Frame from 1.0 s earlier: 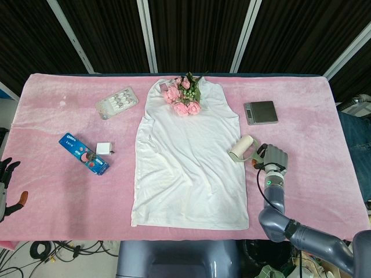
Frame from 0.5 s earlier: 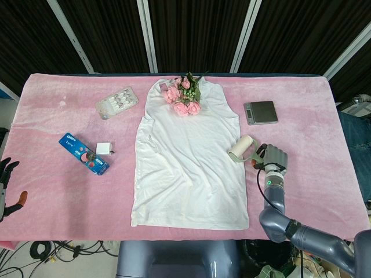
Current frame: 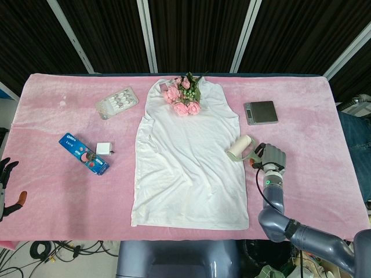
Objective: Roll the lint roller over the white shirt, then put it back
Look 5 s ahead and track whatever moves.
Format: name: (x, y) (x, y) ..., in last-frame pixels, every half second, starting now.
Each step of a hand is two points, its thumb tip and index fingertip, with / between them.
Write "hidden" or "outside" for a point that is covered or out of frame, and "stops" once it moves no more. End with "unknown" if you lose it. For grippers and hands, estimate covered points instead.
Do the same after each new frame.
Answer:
lint roller with green handle: (247, 152) (242, 147) (231, 148) (222, 153) (210, 155) (194, 157) (192, 157) (208, 162) (227, 167) (223, 167) (210, 167)
right robot hand: (252, 160)/(256, 153) (248, 155)/(251, 148) (239, 155)/(241, 147) (228, 159)/(231, 151) (216, 160)/(218, 152) (200, 162)/(202, 153) (201, 162)/(202, 153) (218, 167)/(219, 158) (235, 172)/(237, 163) (232, 172)/(233, 163) (218, 171)/(220, 162)

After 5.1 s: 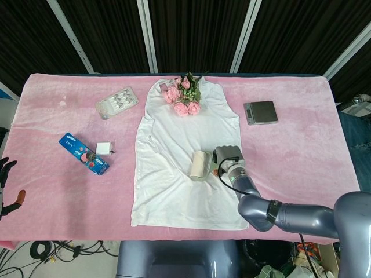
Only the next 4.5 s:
lint roller with green handle: (206, 167) (187, 167) (185, 167) (209, 168) (234, 162) (262, 153) (270, 151) (266, 154) stops
right robot hand: (214, 170)/(216, 162) (195, 171)/(195, 163) (196, 171)/(195, 162) (220, 172)/(220, 164) (245, 168)/(246, 159) (270, 161)/(273, 152) (278, 159)/(281, 151) (273, 163)/(278, 147) (276, 166)/(284, 135) (281, 163)/(290, 129)

